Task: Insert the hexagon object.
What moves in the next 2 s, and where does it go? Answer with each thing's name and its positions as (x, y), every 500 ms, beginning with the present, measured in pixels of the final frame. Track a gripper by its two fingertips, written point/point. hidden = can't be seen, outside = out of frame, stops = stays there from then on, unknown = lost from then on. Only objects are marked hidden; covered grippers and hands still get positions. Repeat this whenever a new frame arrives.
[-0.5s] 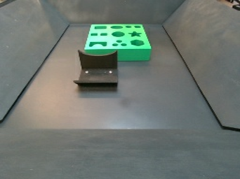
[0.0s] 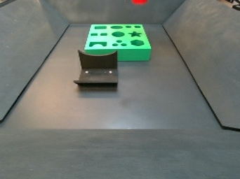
red hexagonal peg: (141, 0) (140, 12) (138, 24) (138, 30) (138, 36)
robot gripper: outside outside (131, 23)/(145, 26) (131, 24)/(145, 27) (131, 29)/(146, 33)

